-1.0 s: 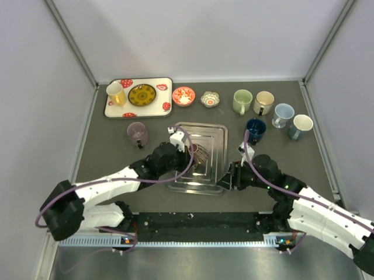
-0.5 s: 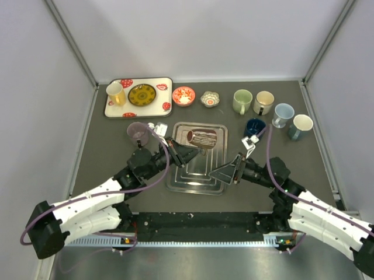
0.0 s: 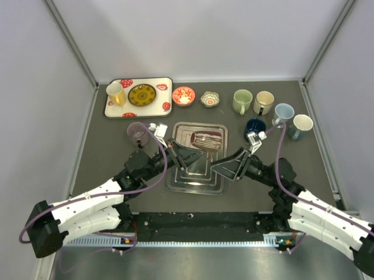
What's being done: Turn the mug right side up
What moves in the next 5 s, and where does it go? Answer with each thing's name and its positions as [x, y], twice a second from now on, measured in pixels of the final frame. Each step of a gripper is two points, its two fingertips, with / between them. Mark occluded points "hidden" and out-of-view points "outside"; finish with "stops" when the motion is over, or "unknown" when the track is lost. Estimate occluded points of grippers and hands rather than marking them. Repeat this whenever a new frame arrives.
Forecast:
brown striped mug: [206, 141] [209, 143] [208, 142] [206, 141] [202, 139] [183, 121] [174, 127] hidden hidden hidden [154, 146]
robot's left gripper: [205, 152]/[205, 152] [207, 155]/[207, 155] [208, 154]/[208, 154] [207, 154]/[207, 155] [188, 150]/[192, 152] [137, 155]/[145, 150] [122, 162]/[130, 156] [115, 163]/[122, 157] [115, 164]/[123, 158] [115, 165]/[123, 158] [129, 159]/[150, 153]
robot's right gripper: [211, 166]/[211, 163] [210, 159]/[210, 156] [209, 157]/[209, 157] [209, 157]/[209, 157] [209, 154]/[209, 154] [189, 136]/[189, 136] [171, 136]/[171, 136] [160, 154]/[160, 154] [162, 156]/[163, 156] [159, 156]/[166, 149] [221, 132]/[235, 126]

